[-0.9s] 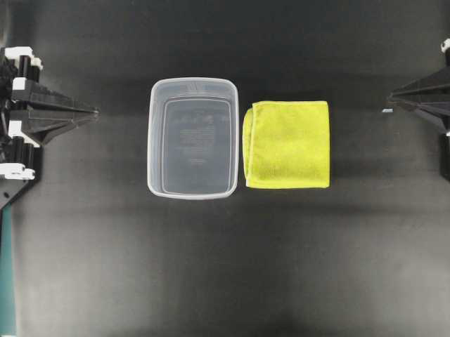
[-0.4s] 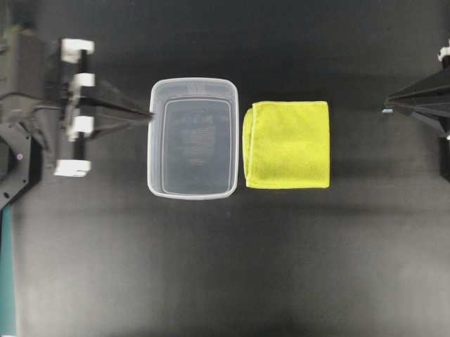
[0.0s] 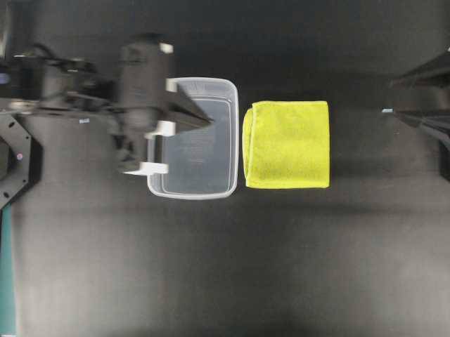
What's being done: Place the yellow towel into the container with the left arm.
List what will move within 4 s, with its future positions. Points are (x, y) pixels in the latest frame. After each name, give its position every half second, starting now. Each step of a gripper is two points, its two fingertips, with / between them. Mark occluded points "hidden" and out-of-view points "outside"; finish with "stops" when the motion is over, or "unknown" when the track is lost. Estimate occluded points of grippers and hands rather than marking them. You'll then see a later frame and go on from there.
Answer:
yellow towel: (287, 145) (287, 145) (287, 145) (290, 141) (296, 132) (234, 122) (207, 121) (203, 124) (199, 128)
robot's left gripper: (214, 115)/(213, 120) (280, 94)/(278, 148) (298, 111)/(297, 155) (289, 125)/(288, 159) (304, 131)/(303, 138) (244, 103)/(242, 112) (205, 108)/(204, 117) (196, 112)/(196, 121) (198, 116)/(197, 127)
robot's right gripper: (401, 118)/(397, 73) (425, 113)/(419, 57) (435, 108)/(429, 51) (436, 106)/(431, 49) (444, 103)/(439, 44) (448, 101)/(442, 43) (444, 103)/(439, 45) stops

